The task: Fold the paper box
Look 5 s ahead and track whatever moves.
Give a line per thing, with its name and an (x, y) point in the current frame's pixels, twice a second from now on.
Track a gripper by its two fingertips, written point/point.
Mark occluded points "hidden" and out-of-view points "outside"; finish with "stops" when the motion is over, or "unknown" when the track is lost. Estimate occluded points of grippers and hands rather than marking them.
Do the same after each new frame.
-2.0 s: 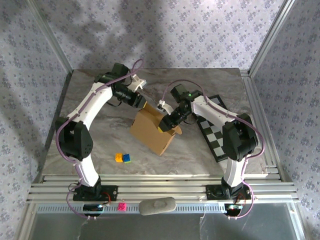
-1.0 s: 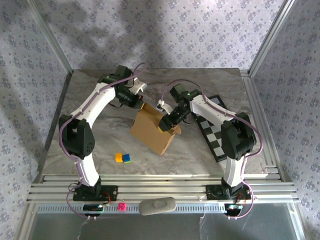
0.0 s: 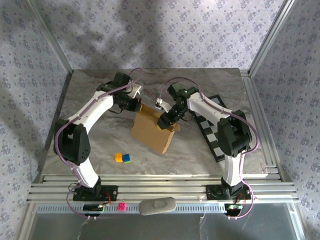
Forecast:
robot's left gripper: (140, 109)/(140, 109) (138, 109)/(138, 109) (136, 109)/(136, 109) (133, 111)/(133, 111) (132, 112)/(132, 112) (131, 112)/(131, 112) (131, 113)/(131, 113) (132, 113)/(132, 113) stops
robot's right gripper: (159, 128)/(162, 126) (158, 127)/(161, 124) (157, 126)/(162, 123) (157, 126)/(162, 121) (157, 125)/(162, 120) (156, 123)/(162, 118) (156, 118)/(164, 114) (157, 117)/(166, 112) (164, 112)/(175, 107) (176, 114)/(184, 111) (174, 120)/(180, 118)

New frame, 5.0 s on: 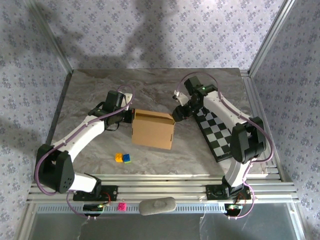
brown cardboard box: (153, 129) (153, 129) (153, 127) (151, 130) (152, 131) (153, 131) (157, 126) (159, 125) (159, 124) (159, 122) (157, 120)
robot's left gripper: (134, 114)/(134, 114) (133, 114)/(133, 114) (133, 114)/(133, 114) (133, 113)/(133, 113) (133, 113)/(133, 113) (133, 113)/(133, 113) (133, 114)/(133, 114) (134, 114)/(134, 114) (135, 112)/(135, 112) (138, 110)/(138, 110) (135, 109)/(144, 106)
robot's right gripper: (174, 120)/(179, 118) (176, 120)/(179, 119) (177, 118)/(177, 118) (176, 119)/(176, 119) (176, 120)/(182, 116) (154, 159)/(157, 154) (172, 124)/(179, 122) (179, 111)/(188, 111) (175, 112)/(181, 111) (177, 111)/(177, 111) (173, 110)/(173, 110)

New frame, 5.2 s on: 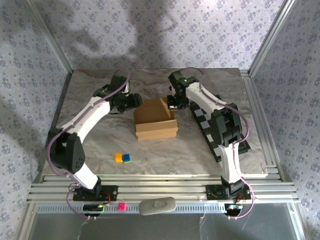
brown cardboard box: (155, 119) (154, 119) (155, 119) (155, 119) (155, 119) (154, 118) (152, 115) (149, 112) (145, 111) (142, 114) (143, 116)
robot's left gripper: (130, 107)/(140, 103) (126, 113)/(133, 109) (137, 117)/(140, 115) (132, 116)/(141, 111) (145, 124)/(154, 120) (149, 131)/(158, 128) (145, 120)/(154, 117) (113, 99)/(124, 93) (107, 101)/(115, 91) (116, 100)/(121, 89) (126, 103)/(128, 92)
robot's right gripper: (173, 109)/(173, 109) (172, 109)/(172, 109) (171, 108)/(171, 108) (171, 108)/(171, 108) (171, 108)/(171, 108) (171, 107)/(171, 107) (174, 106)/(174, 106) (169, 100)/(169, 100) (166, 96)/(166, 96) (163, 101)/(163, 101) (161, 101)/(161, 101)

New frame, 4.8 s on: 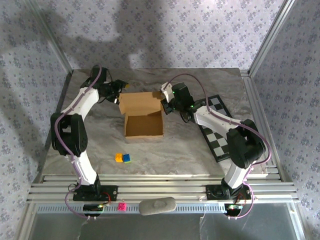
brown cardboard box: (142, 115) (143, 116) (144, 115) (146, 115) (147, 115) (147, 117) (147, 117) (147, 117) (149, 118) (148, 118) (148, 123)
robot's left gripper: (125, 99)/(128, 88) (116, 102)/(119, 90) (121, 106)/(123, 91) (125, 108)/(126, 95) (127, 110)/(126, 97) (125, 110)/(124, 96) (125, 110)/(123, 95) (123, 117)/(121, 100) (129, 118)/(128, 102) (129, 114)/(129, 108) (129, 116)/(129, 113)
robot's right gripper: (162, 101)/(162, 101) (162, 100)/(162, 100) (162, 99)/(162, 99) (163, 99)/(163, 99) (164, 98)/(164, 98) (163, 99)/(164, 99) (163, 99)/(163, 99) (163, 99)/(163, 99) (163, 99)/(163, 99) (162, 101)/(162, 101) (162, 108)/(165, 107)

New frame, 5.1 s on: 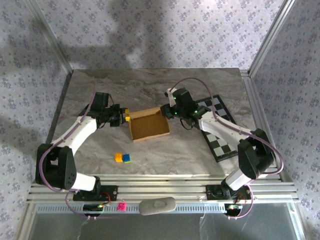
robot's left gripper: (129, 117)/(129, 114) (130, 120)/(130, 116) (129, 117)/(129, 111) (130, 117)/(130, 111) (130, 116)/(130, 110) (132, 117)/(132, 111) (129, 128)/(131, 120) (124, 135)/(129, 125) (125, 137)/(131, 129) stops
robot's right gripper: (162, 109)/(166, 108) (171, 98)/(183, 98) (171, 90)/(180, 97) (165, 95)/(172, 102) (161, 97)/(169, 105) (161, 104)/(167, 110) (163, 113)/(167, 116) (165, 118)/(169, 120) (166, 119)/(169, 120) (168, 122)/(175, 123) (168, 125)/(175, 126)

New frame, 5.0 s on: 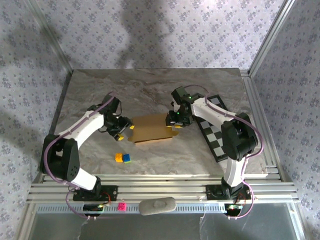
brown cardboard box: (152, 128) (157, 132) (156, 128) (155, 127) (155, 127) (155, 128) (156, 128) (157, 128) (157, 127) stops
robot's left gripper: (124, 137)/(132, 129) (129, 143)/(134, 139) (124, 128)/(133, 123) (130, 138)/(138, 134) (132, 141)/(140, 137) (135, 142)/(142, 138) (137, 142)/(143, 139) (137, 143)/(143, 139) (137, 143)/(145, 138) (140, 141)/(146, 136) (141, 140)/(147, 136)
robot's right gripper: (169, 126)/(175, 126) (173, 132)/(177, 132) (170, 122)/(177, 123) (173, 129)/(179, 129) (173, 134)/(178, 135) (173, 134)/(178, 135) (172, 134)/(177, 135) (172, 134)/(178, 135) stops

